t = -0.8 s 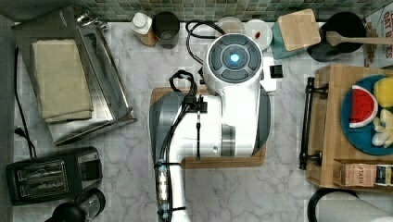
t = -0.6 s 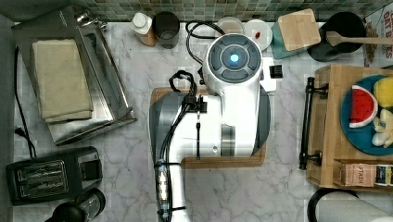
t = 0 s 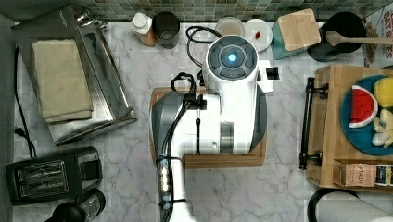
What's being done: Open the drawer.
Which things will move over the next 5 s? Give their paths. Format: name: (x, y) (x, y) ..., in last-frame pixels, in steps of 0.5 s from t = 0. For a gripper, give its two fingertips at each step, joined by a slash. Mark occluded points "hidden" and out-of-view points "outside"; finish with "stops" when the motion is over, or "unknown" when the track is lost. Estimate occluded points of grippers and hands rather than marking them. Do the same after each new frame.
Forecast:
gripper: (237, 105)/(212, 85) (249, 96)/(219, 86) (286, 100)/(254, 94) (310, 102)/(279, 96) (302, 106)/(272, 102) (309, 107)/(280, 105) (319, 114)/(290, 111) (319, 112)/(291, 108) (321, 111)/(292, 107) (316, 119)/(290, 114) (311, 126)/(286, 121)

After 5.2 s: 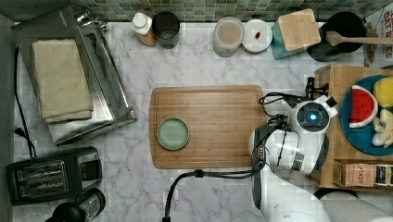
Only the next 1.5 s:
wooden drawer with black handle: (351, 126) (350, 126) (344, 126) (316, 123)
gripper: (311, 126)/(286, 121) (311, 125)/(286, 119) (303, 124)/(278, 118) (266, 119)/(241, 115)

